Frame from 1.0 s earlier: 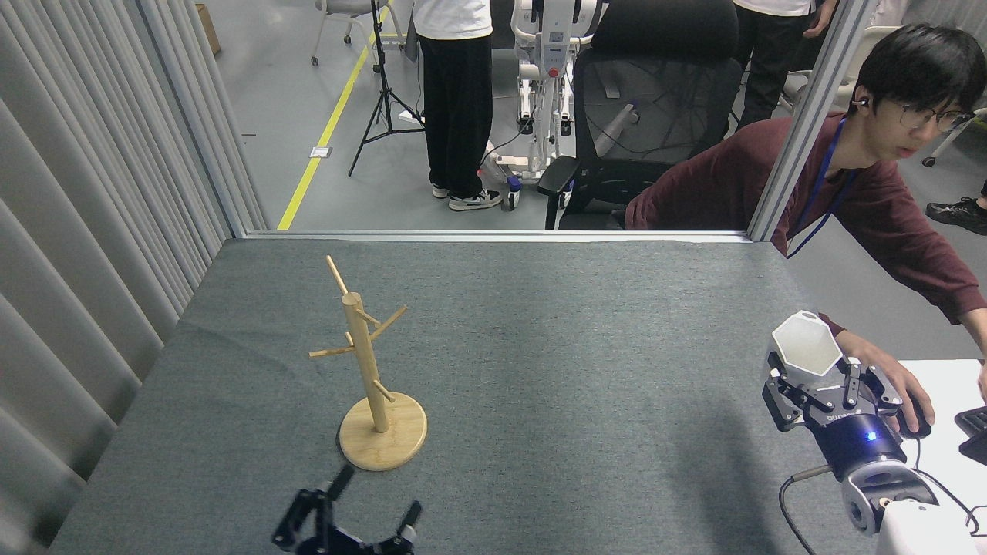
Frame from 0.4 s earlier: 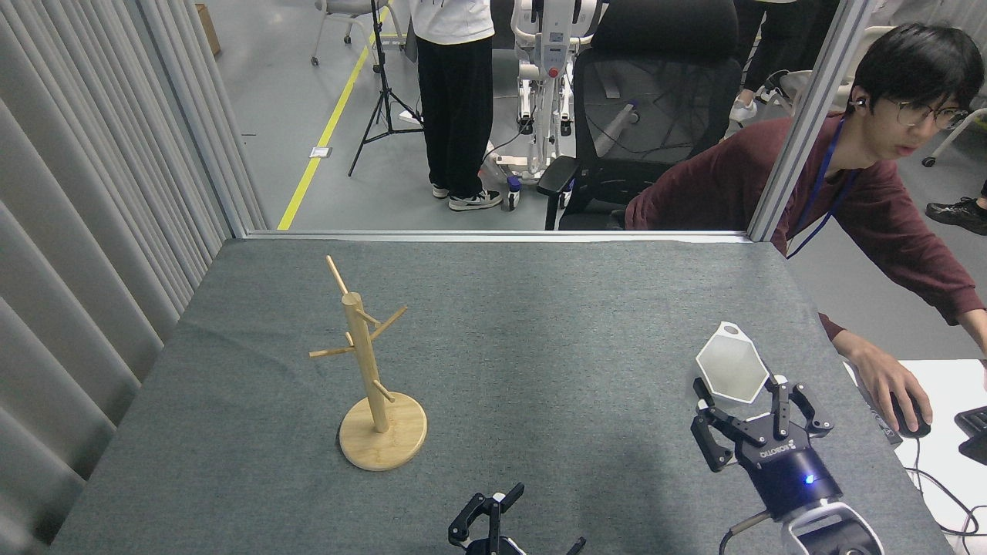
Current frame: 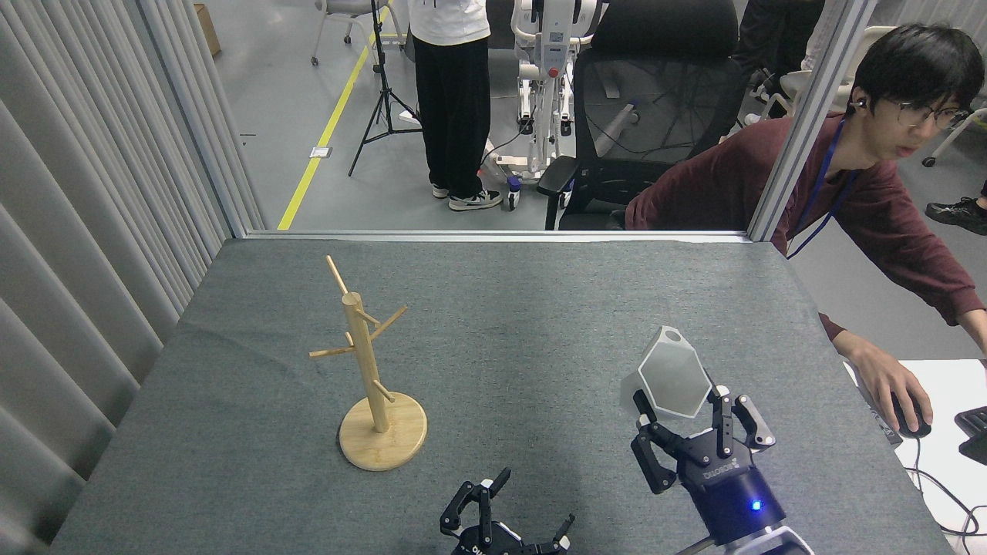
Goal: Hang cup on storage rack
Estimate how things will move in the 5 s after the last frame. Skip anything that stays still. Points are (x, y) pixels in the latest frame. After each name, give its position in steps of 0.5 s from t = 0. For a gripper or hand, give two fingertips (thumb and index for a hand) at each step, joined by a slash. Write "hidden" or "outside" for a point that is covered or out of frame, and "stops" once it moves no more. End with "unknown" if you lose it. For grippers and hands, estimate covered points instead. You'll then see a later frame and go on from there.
white hexagonal cup: (669, 379) (622, 401) (573, 407) (554, 415) (560, 407) (551, 429) (539, 436) (539, 435) (545, 435) (545, 439) (531, 438)
robot's left gripper: (514, 471)/(573, 512) (521, 436)/(582, 474) (518, 433)/(579, 470) (517, 433)/(580, 469) (515, 437)/(576, 473) (513, 430)/(574, 465) (530, 427)/(567, 448) stops
robot's right gripper: (685, 370)/(643, 387) (635, 392)/(594, 406) (591, 399)/(549, 412) (567, 407)/(531, 421) (572, 398)/(536, 414) (564, 422)/(528, 439) (546, 428)/(510, 446) (564, 427)/(499, 459) (564, 417)/(499, 449) (591, 387)/(524, 421) (737, 351)/(669, 350)

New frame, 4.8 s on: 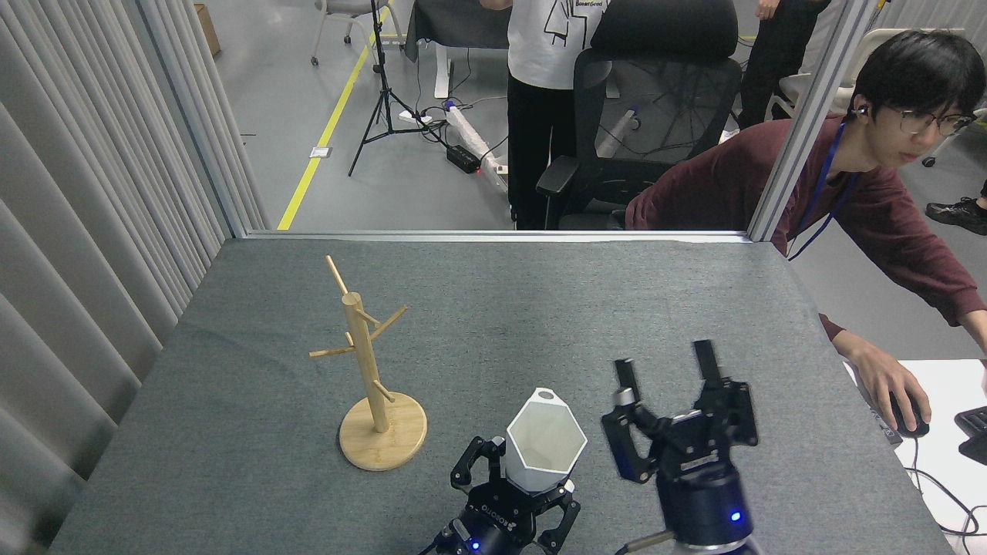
white hexagonal cup: (543, 442) (514, 431) (440, 434) (335, 431) (279, 410) (288, 386) (308, 384) (335, 390) stops
human hand: (893, 429)/(911, 427) (895, 430)/(914, 428) (896, 431)/(916, 430) (892, 414)/(914, 412) (881, 370)/(903, 372) (870, 330)/(890, 339) outside outside outside outside (811, 163)/(780, 188)
robot's left gripper: (538, 428)/(569, 446) (522, 423)/(553, 440) (445, 422)/(477, 434) (303, 423)/(337, 429) (263, 387)/(296, 393) (273, 372)/(305, 379) (291, 366)/(321, 375) (317, 376)/(345, 388) (308, 378)/(369, 403) (306, 380)/(368, 406) (286, 415)/(353, 439)
robot's right gripper: (707, 336)/(633, 353) (746, 397)/(681, 396) (759, 417)/(694, 420) (753, 419)/(689, 424) (741, 431)/(677, 440) (747, 458)/(682, 472) (753, 468)/(687, 478) (759, 469)/(693, 477) stops

